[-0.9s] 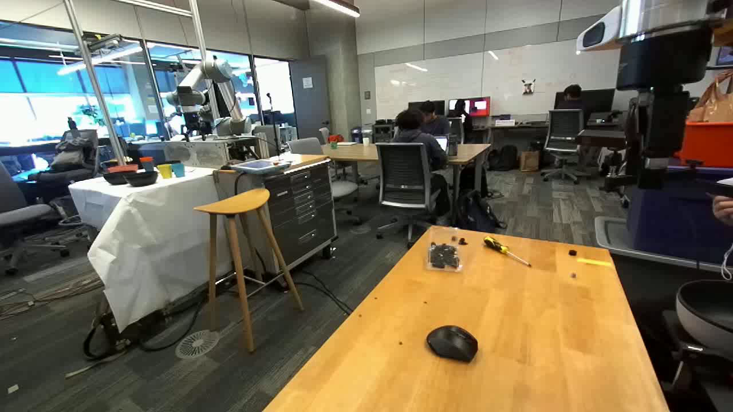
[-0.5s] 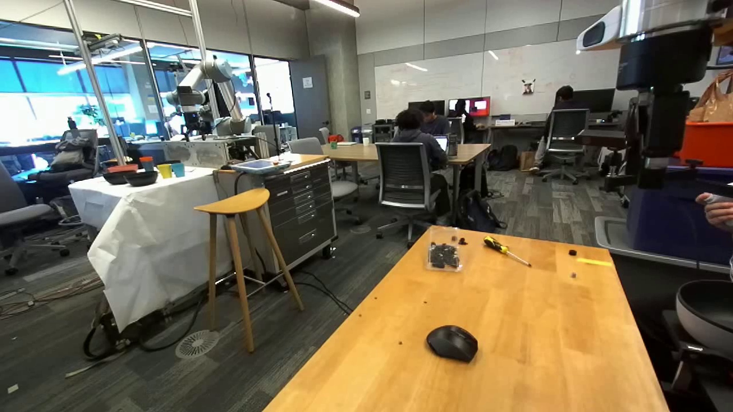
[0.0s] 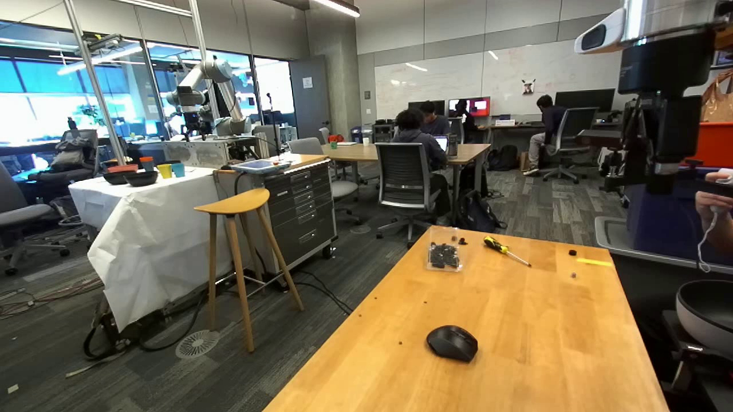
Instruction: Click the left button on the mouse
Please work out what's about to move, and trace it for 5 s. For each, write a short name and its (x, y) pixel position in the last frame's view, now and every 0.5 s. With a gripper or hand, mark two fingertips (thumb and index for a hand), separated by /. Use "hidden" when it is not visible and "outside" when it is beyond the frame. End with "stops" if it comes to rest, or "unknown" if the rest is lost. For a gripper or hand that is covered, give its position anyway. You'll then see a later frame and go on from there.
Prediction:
human hand: (717, 175)/(702, 195) (672, 183)/(657, 191) (655, 187)/(643, 188) (648, 209)/(635, 207) (644, 226)/(630, 226) (646, 238)/(632, 239) (647, 254)/(632, 256) outside outside outside outside
gripper: (633, 177)/(655, 193) (569, 178)/(594, 198) (492, 180)/(496, 194) (466, 207)/(466, 209) (473, 246)/(473, 246) (482, 280)/(482, 281) (479, 310)/(479, 310) (470, 324)/(470, 324) (467, 337)/(467, 337) (465, 336)/(465, 336) (461, 327)/(461, 328)

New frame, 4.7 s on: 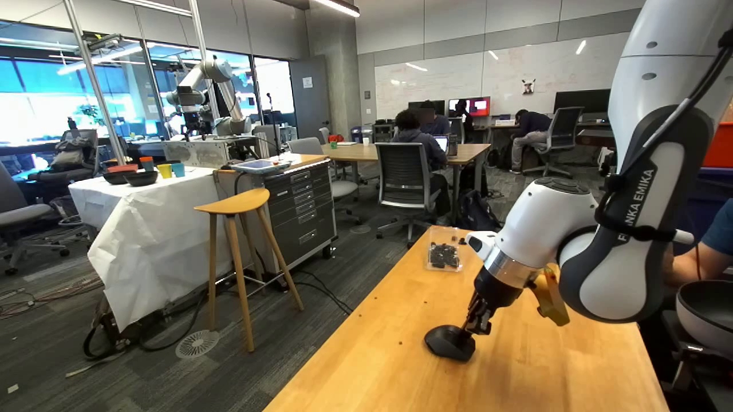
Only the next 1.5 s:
gripper: (464, 335)/(464, 335) (463, 313)/(463, 313) (470, 268)/(470, 268) (493, 239)/(492, 240)

